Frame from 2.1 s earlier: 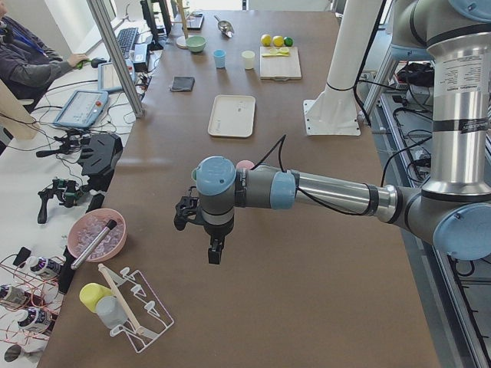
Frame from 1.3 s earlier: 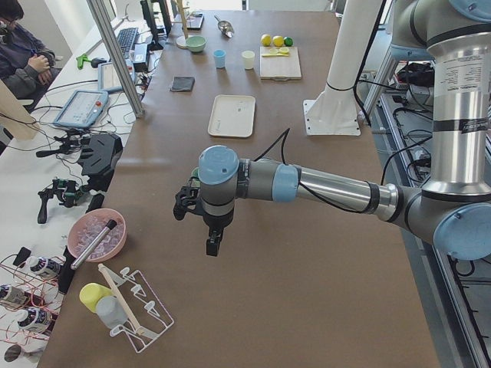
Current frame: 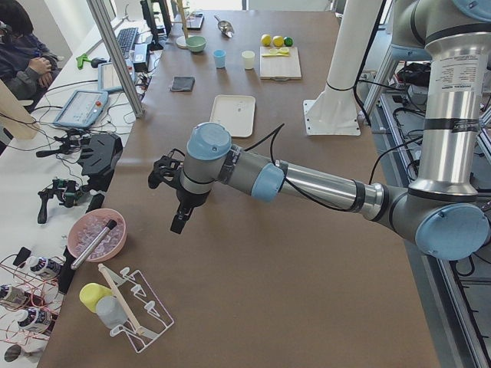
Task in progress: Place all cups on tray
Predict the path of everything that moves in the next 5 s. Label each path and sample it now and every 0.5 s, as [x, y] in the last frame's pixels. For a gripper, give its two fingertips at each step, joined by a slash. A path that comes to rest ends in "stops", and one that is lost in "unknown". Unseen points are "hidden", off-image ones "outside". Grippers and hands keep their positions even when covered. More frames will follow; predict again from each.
green cup: hidden hidden [203, 179] [203, 179] [203, 179] [203, 179] [208, 157] [213, 136] [218, 118] [220, 120] [221, 121]
robot's left gripper: [177, 230]/[190, 205] [174, 227]/[187, 203] [186, 208]/[195, 186] [191, 192]/[196, 172] [195, 190]/[200, 174] [201, 184]/[202, 181] [197, 167]/[197, 167] [204, 137]/[204, 137] [220, 122]/[220, 122] [222, 123]/[222, 123] [214, 122]/[216, 109]
robot's right gripper: outside [232, 3]/outside [225, 27]/[225, 19] [222, 36]/[222, 28] [222, 37]/[222, 29] [222, 37]/[221, 29] [222, 37]/[222, 29] [223, 37]/[223, 30] [223, 38]/[223, 30] stops

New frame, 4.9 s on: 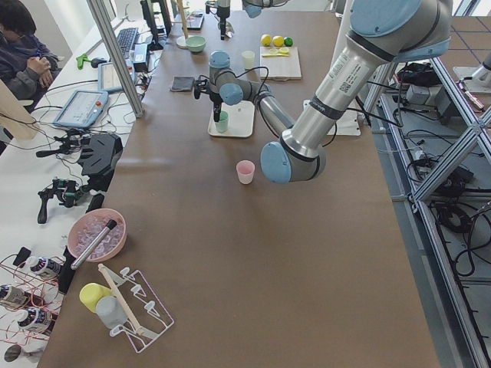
blue cup: hidden [219, 59] [219, 59] [219, 60] [217, 65] [219, 76] [221, 86] [223, 94] stops
robot's left gripper: [217, 122]/[218, 112] [208, 126]/[212, 111] [208, 127]/[211, 112] [206, 127]/[209, 112] [200, 143]/[204, 127] [203, 162]/[210, 146] [204, 164]/[210, 148] [205, 166]/[211, 150] [216, 183]/[221, 165] [237, 184]/[239, 166] [244, 184]/[247, 172]
robot's right gripper: [223, 41]/[223, 32] [220, 49]/[220, 43] [221, 54]/[221, 49] [220, 53]/[220, 53] [218, 60]/[218, 60] [220, 75]/[220, 75] [224, 84]/[225, 84] [222, 85]/[225, 79] [214, 73]/[218, 65] [212, 53]/[214, 46] [213, 48]/[215, 41]

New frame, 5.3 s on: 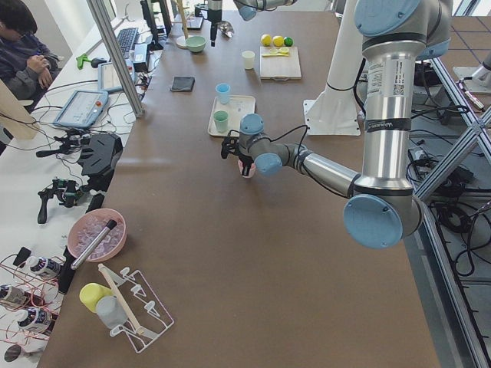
pink cup: [247, 166] [246, 148] [245, 129] [244, 120] stops
cream cup: [249, 60] [249, 60] [249, 60] [249, 60] [249, 60] [249, 60] [249, 60] [248, 60] [247, 60] [247, 65] [247, 78]
robot's left gripper: [246, 174]/[246, 172] [241, 151]/[241, 150] [246, 127]/[246, 127] [243, 124]/[243, 124] [241, 125]/[242, 121] [222, 122]/[225, 106] [210, 127]/[214, 111] [209, 128]/[213, 112] [208, 128]/[212, 113] [208, 133]/[212, 117] [203, 146]/[208, 130]
robot's right gripper: [213, 47]/[215, 40] [218, 43]/[218, 35] [224, 36]/[224, 29] [225, 35]/[225, 28] [228, 35]/[228, 27] [237, 36]/[238, 28] [246, 47]/[247, 40] [249, 56]/[249, 50] [249, 57]/[249, 56] [242, 60]/[243, 60] [245, 79]/[245, 79]

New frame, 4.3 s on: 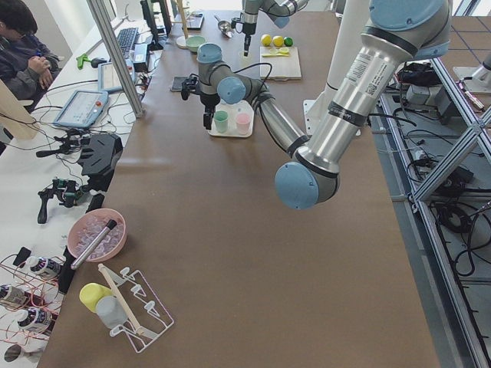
cream cup: [247, 61] [247, 73] [248, 86] [248, 97] stops
robot's left gripper: [209, 130]/[213, 114] [204, 143]/[209, 127] [202, 147]/[208, 131] [202, 147]/[208, 131] [201, 148]/[206, 132] [195, 168]/[202, 150] [189, 223]/[201, 200] [215, 273]/[224, 244] [228, 288]/[231, 259] [233, 290]/[235, 260] [232, 291]/[234, 261]
robot's right gripper: [246, 57]/[246, 57] [242, 71]/[242, 71] [248, 91]/[248, 90] [249, 94]/[249, 93] [240, 88]/[242, 82] [219, 52]/[221, 44] [220, 20]/[219, 12] [237, 7]/[236, 0] [244, 7]/outside [246, 3]/outside [248, 3]/outside

